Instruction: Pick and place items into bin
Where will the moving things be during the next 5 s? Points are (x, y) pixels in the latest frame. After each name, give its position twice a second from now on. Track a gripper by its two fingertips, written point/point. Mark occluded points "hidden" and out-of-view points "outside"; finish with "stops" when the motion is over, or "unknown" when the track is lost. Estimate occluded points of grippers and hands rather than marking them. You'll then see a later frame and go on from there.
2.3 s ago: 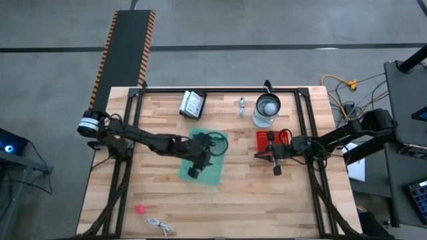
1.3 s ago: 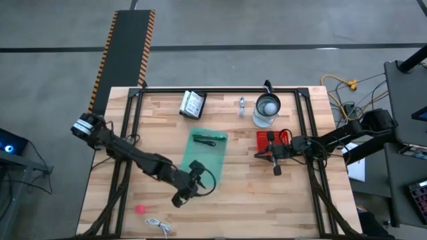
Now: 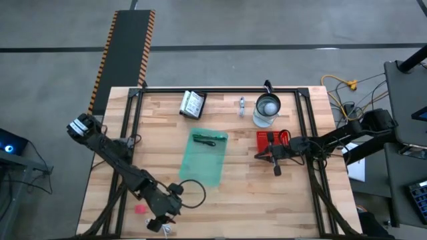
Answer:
robot's left gripper: (180, 216)/(176, 223) (172, 223)/(168, 230) (164, 229)/(161, 236) (163, 228)/(160, 235) (164, 226)/(161, 234) (162, 226)/(160, 234) (161, 221)/(160, 228) (161, 220)/(160, 227) (161, 221)/(160, 226) (160, 222)/(160, 223) (164, 223)/(164, 225)

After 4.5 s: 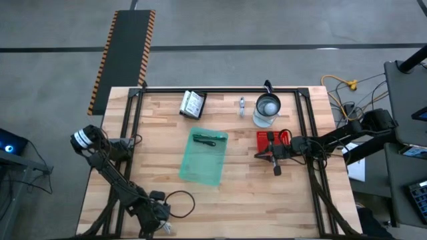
white coiled cable: (161, 225) (165, 225) (171, 217) (177, 209) (191, 192) (204, 172) (209, 150) (208, 147) (205, 149) stops
robot's left gripper: (160, 222)/(160, 223) (164, 223)/(164, 225) (172, 215)/(172, 216) (178, 204)/(177, 205) (196, 188)/(195, 189) (207, 167)/(206, 168) (209, 143)/(209, 144) (207, 143)/(207, 144) (204, 146)/(204, 147) (204, 146)/(204, 148) (204, 149)/(203, 157)

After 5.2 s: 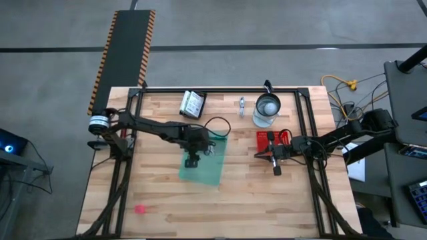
robot's left gripper: (201, 149)/(200, 158) (191, 150)/(190, 159) (176, 170)/(174, 180) (159, 198)/(157, 208) (149, 208)/(149, 219) (139, 206)/(141, 217) (137, 205)/(139, 215) (137, 202)/(138, 212) (140, 201)/(140, 212) (141, 203)/(140, 212) (145, 204)/(144, 211)

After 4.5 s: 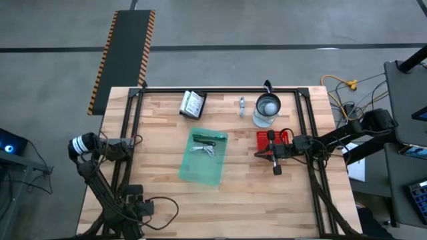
pink charger cube: hidden hidden (163, 197) (173, 184) (179, 180) (187, 171) (192, 168) (196, 167) stops
robot's left gripper: (141, 203)/(140, 212) (145, 204)/(144, 211) (164, 193)/(162, 200) (174, 180)/(172, 187) (178, 175)/(177, 183) (187, 165)/(187, 173) (193, 164)/(193, 171) (196, 162)/(196, 169) (200, 164)/(199, 171) (200, 166)/(199, 173) (200, 164)/(198, 178)
robot's right gripper: (253, 155)/(253, 155) (253, 155)/(253, 155) (252, 156)/(252, 156) (244, 159)/(244, 159) (218, 165)/(218, 162) (206, 174)/(205, 168) (200, 173)/(199, 169) stops

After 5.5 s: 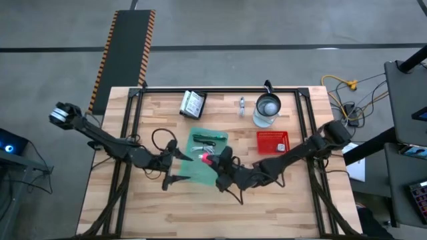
pink charger cube: (207, 159) (232, 149) (250, 143) (257, 137) (261, 135) hidden hidden hidden hidden hidden (278, 141)
robot's left gripper: (193, 160)/(191, 176) (190, 158)/(189, 174) (189, 148)/(190, 163) (186, 144)/(189, 159) stops
robot's right gripper: (206, 161)/(206, 157) (231, 152)/(231, 146) (250, 147)/(251, 140) (254, 138)/(257, 133) (259, 135)/(263, 132) (264, 143)/(269, 140) (270, 146)/(275, 143) (270, 146)/(276, 143) (269, 146)/(276, 143) (251, 145)/(259, 141) (242, 131)/(249, 128)

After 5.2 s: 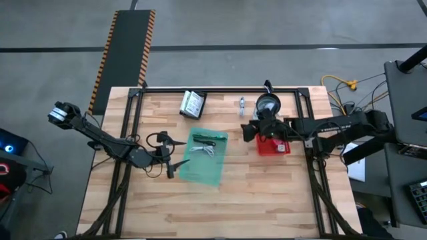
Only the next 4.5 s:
robot's right gripper: (241, 126)/(248, 123) (230, 122)/(238, 118) (220, 117)/(228, 112) (225, 103)/(233, 99) (232, 101)/(239, 96) (238, 96)/(245, 91) (240, 105)/(247, 101) (240, 108)/(247, 104) (239, 108)/(243, 106) (242, 107)/(242, 107)

